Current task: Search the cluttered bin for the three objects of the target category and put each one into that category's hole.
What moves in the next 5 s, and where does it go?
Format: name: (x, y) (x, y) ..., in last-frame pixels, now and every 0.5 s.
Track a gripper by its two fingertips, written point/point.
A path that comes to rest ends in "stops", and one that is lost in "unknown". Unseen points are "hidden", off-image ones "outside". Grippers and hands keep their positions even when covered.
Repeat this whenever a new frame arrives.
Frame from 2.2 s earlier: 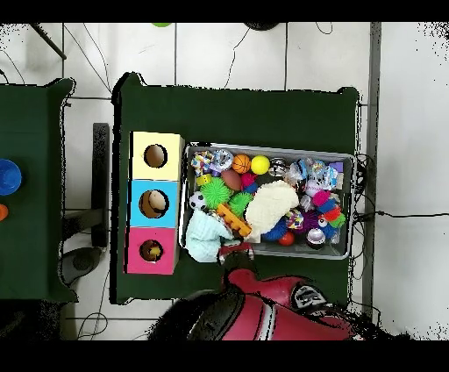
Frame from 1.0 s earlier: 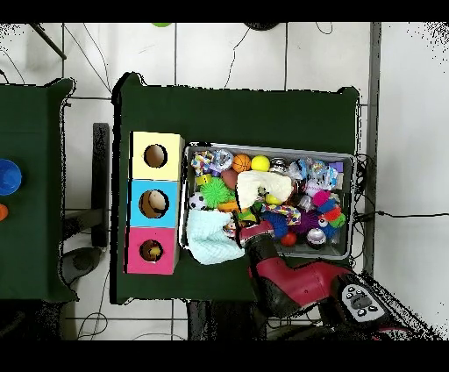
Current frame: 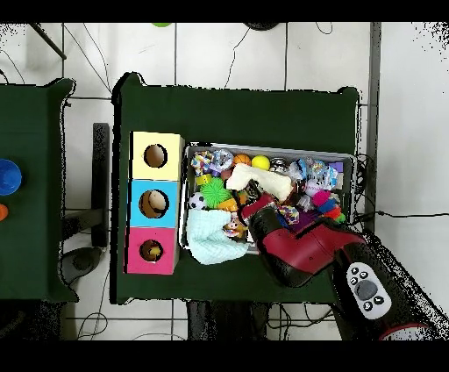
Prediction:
cream cloth: (260, 183) (255, 180) (255, 179) (255, 179) (255, 180) (255, 184) (257, 187) (280, 198) (293, 205) stops
multicoloured patterned pouch: (282, 213) (282, 213) hidden hidden hidden hidden hidden (279, 218) (278, 220) (278, 223) (280, 226)
gripper: (239, 189)/(251, 181) (239, 180)/(251, 171) (244, 169)/(256, 160) (245, 167)/(257, 159) (255, 176)/(267, 170) (260, 178)/(260, 178) (250, 181)/(250, 181) (294, 203)/(294, 203) (306, 212)/(306, 212) (294, 216)/(307, 213) (298, 218)/(312, 215)

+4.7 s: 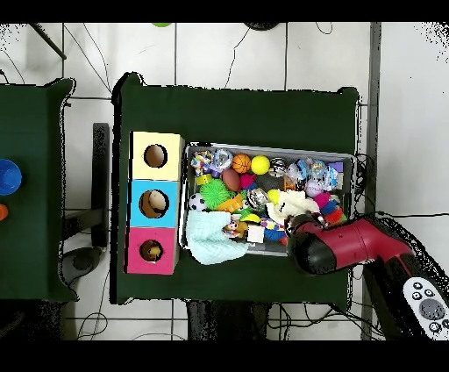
gripper: (295, 216)/(308, 212) (300, 224)/(314, 223) (288, 245)/(303, 243) (246, 250)/(260, 247) (218, 264)/(232, 261) (198, 270)/(212, 267) (182, 270)/(196, 267) (186, 263)/(199, 261) (192, 252)/(206, 250) (194, 243)/(207, 241) (195, 237)/(208, 235)

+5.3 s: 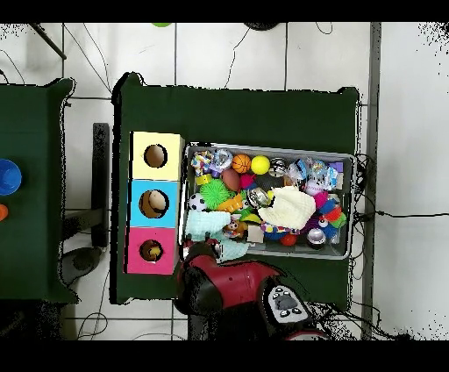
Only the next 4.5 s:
light blue cloth: (213, 238) (213, 239) (214, 241) (214, 240) (217, 237) (231, 232) (249, 224) (260, 198) (263, 187) (264, 188)
toy hamburger: hidden hidden (200, 219) (200, 216) (199, 217) (199, 226) stops
gripper: (195, 235)/(208, 234) (197, 238)/(210, 237) (198, 238)/(211, 236) (202, 231)/(208, 230) (205, 231)/(205, 231) (219, 231)/(219, 231) (252, 223)/(252, 223) (264, 195)/(264, 195) (273, 175)/(273, 175) (277, 179)/(277, 179)

